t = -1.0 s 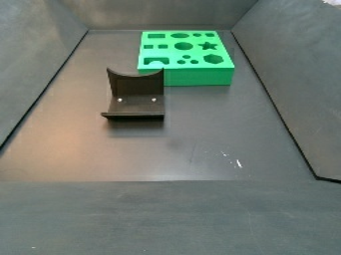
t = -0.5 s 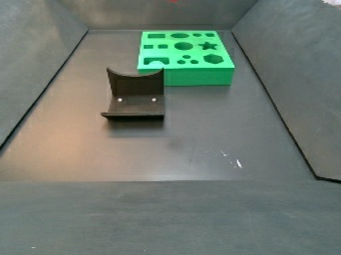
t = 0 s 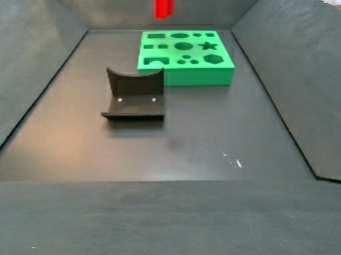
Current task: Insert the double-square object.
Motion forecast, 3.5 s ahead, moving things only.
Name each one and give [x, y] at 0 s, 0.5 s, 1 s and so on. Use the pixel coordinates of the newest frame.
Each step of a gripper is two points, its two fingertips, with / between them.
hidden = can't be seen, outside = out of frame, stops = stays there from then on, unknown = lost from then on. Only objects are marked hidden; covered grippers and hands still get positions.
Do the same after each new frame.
red double-square peg: [164, 2] [156, 16] [158, 21] [160, 26] [157, 27] [154, 29] [155, 34] [157, 38]
robot gripper: outside [156, 13]/[151, 9] [155, 19]/[152, 15] [155, 26]/[153, 21] [150, 27]/[150, 22] [146, 28]/[147, 23] [147, 34]/[148, 29] [149, 39]/[151, 35]

